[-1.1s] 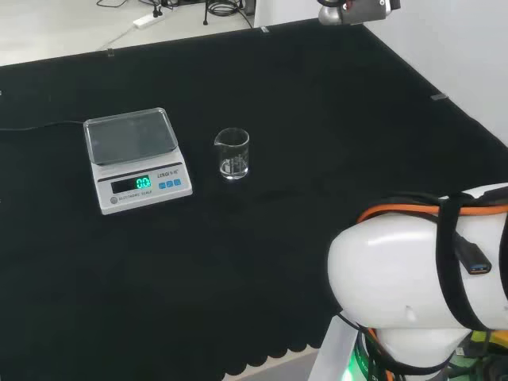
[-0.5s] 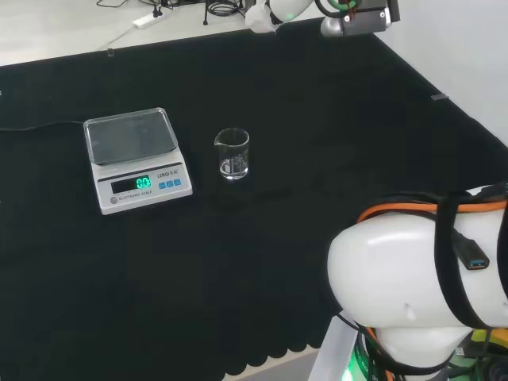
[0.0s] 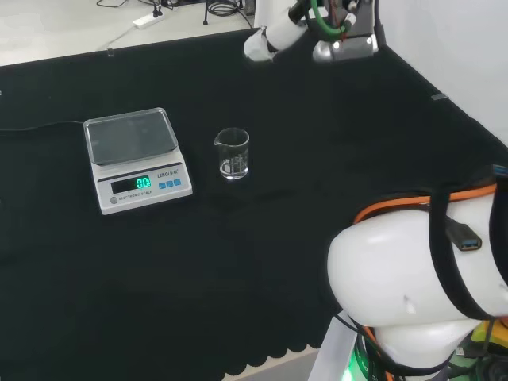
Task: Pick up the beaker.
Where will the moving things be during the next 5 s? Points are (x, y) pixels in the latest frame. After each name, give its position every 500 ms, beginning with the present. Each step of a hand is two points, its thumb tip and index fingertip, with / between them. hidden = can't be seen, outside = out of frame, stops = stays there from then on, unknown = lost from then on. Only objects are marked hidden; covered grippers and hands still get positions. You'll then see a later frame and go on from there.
white robot hand: (252, 50)/(266, 0) (245, 86)/(264, 18) (230, 116)/(240, 52) (217, 132)/(225, 72) (204, 148)/(210, 92) (201, 154)/(205, 100) (200, 160)/(203, 108) (203, 161)/(205, 113) (210, 163)/(210, 120) (217, 164)/(214, 126) (218, 161)/(215, 130)

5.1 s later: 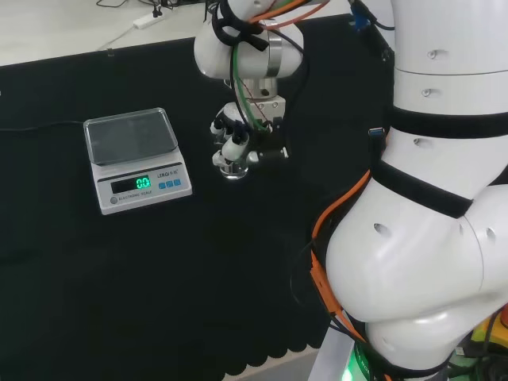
clear glass beaker: (233, 153) (233, 153) (233, 153) (232, 153) (231, 153) (232, 153) (234, 153) (238, 153) (237, 151) (233, 141) (226, 127)
white robot hand: (217, 160)/(215, 130) (216, 156)/(215, 128) (216, 156)/(216, 130) (216, 157)/(217, 133) (216, 156)/(217, 132) (218, 161)/(217, 133) (225, 168)/(222, 137) (232, 170)/(228, 141) (232, 168)/(228, 139) (228, 159)/(224, 130) (222, 146)/(218, 116)

